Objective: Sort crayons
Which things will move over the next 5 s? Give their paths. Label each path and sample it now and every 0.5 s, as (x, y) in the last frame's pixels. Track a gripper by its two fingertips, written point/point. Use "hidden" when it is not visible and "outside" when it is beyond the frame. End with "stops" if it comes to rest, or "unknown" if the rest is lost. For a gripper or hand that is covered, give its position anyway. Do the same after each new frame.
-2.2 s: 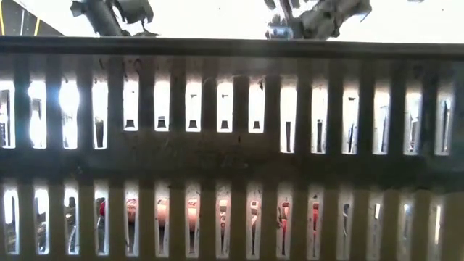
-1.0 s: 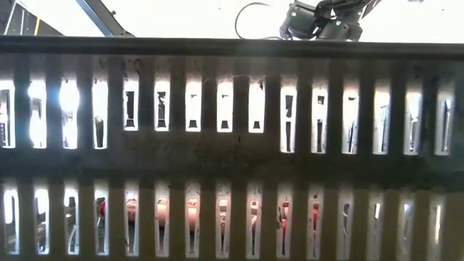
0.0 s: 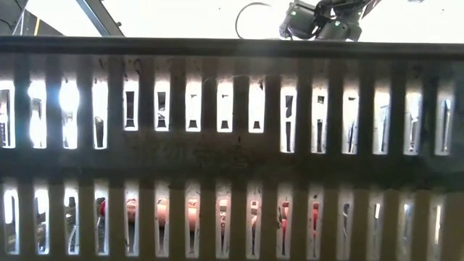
orange-red crayon: hidden hidden hidden (170, 18) (178, 70) (191, 156) (196, 209) (190, 212) stops
left gripper: (157, 122)/(162, 121) (144, 111)/(150, 110) (139, 78)/(146, 76) (145, 39)/(153, 35) (134, 29)/(148, 23) (109, 33)/(132, 28) (104, 34)/(133, 34) (121, 42)/(148, 50) (125, 71)/(148, 75) (129, 101)/(147, 100) (133, 114)/(148, 112)
right gripper: (297, 110)/(309, 112) (291, 96)/(303, 99) (259, 60)/(276, 69) (257, 17)/(268, 21) (271, 4)/(277, 0) (275, 9)/(281, 0) (277, 9)/(283, 10) (275, 12)/(282, 31) (272, 28)/(282, 42) (268, 44)/(283, 53) (267, 51)/(283, 58)

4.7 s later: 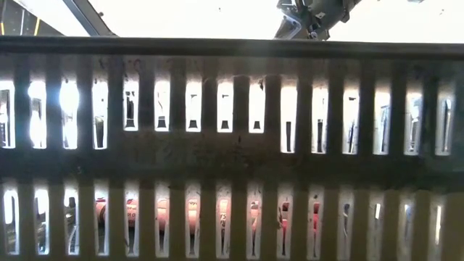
left gripper: (130, 112)/(146, 110) (135, 115)/(150, 113) (138, 118)/(153, 116) (141, 119)/(155, 117) (145, 120)/(158, 117) (146, 120)/(159, 118) (146, 121)/(159, 119) (146, 121)/(158, 119) (149, 121)/(155, 120) (149, 121)/(155, 120) (141, 112)/(146, 110)

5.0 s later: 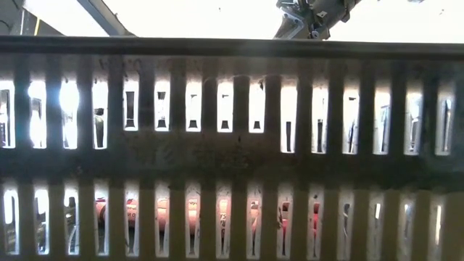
red crayon: hidden (122, 6) (128, 4) (200, 10) (246, 182) (254, 223) stops
left gripper: (141, 112)/(146, 110) (117, 15)/(127, 13) (125, 9)/(133, 1) (190, 13)/(194, 5) outside outside outside outside (155, 104)/(169, 100) (171, 88)/(183, 83) (186, 71)/(196, 65)
right gripper: (266, 51)/(282, 58) (273, 52)/(289, 59) (276, 54)/(291, 61) (283, 57)/(299, 62) (296, 65)/(311, 70) (299, 67)/(313, 71) (298, 68)/(313, 72) (298, 69)/(312, 73) (293, 68)/(308, 72) (284, 63)/(298, 68) (274, 58)/(287, 64)

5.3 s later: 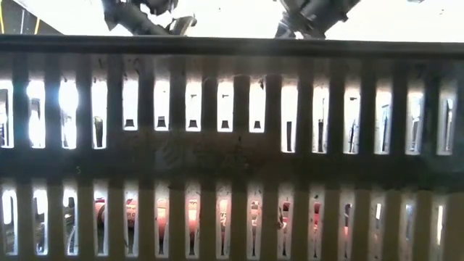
left gripper: (196, 62)/(204, 55) (211, 46)/(216, 42) (225, 34)/(226, 32) (228, 35)/(231, 31) (232, 40)/(236, 34) (232, 41)/(235, 35) (229, 45)/(232, 39) (227, 44)/(231, 40) (221, 56)/(226, 52) (212, 91)/(221, 88) (213, 116)/(228, 113)
right gripper: (268, 55)/(281, 61) (244, 41)/(263, 54) (224, 29)/(248, 49) (223, 26)/(246, 47) (231, 33)/(243, 45) outside outside outside outside outside (352, 84)/(367, 85)

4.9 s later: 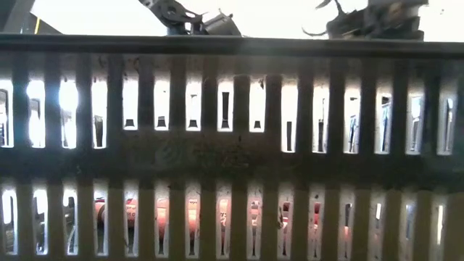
red crayon: hidden hidden hidden hidden hidden hidden hidden hidden (204, 115) (195, 72) (174, 96)
left gripper: (213, 115)/(228, 112) (212, 120)/(229, 118) (213, 120)/(228, 119) (215, 121)/(227, 120) (216, 122)/(226, 121) (217, 122)/(225, 121) (217, 121)/(223, 121) (212, 119)/(220, 118) (207, 117)/(216, 116) (201, 77)/(212, 76) (180, 38)/(199, 33)
right gripper: (355, 78)/(370, 80) (341, 105)/(357, 106) (340, 107)/(356, 108) (340, 109)/(356, 110) (339, 110)/(355, 111) (339, 110)/(355, 111) (343, 107)/(359, 107) (360, 89)/(375, 90) (377, 71)/(392, 73) (417, 43)/(431, 42) (442, 30)/(454, 31)

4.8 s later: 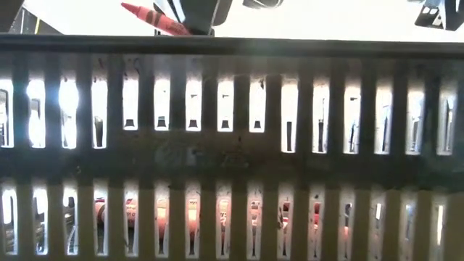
red crayon: (254, 225) (254, 225) (265, 226) (276, 228) (284, 229) stops
red crayon: (164, 22) (190, 206) (173, 207) (156, 209) (142, 210) stops
left gripper: (180, 35)/(193, 30) (180, 42)/(207, 38) (212, 68)/(234, 65) (244, 95)/(261, 93) (270, 116)/(283, 115) (269, 117)/(282, 116) (254, 115)/(268, 113) (199, 116)/(213, 115) (164, 116)/(181, 115) (155, 116)/(172, 115) (161, 117)/(177, 116)
right gripper: (444, 29)/(455, 30) (440, 30)/(451, 31) (430, 32)/(440, 32) (420, 33)/(429, 33) (410, 34)/(418, 35) (412, 34)/(420, 35) (415, 35)/(423, 36) (420, 44)/(429, 44) (410, 48)/(419, 49) (406, 47)/(415, 48) (403, 46)/(413, 47)

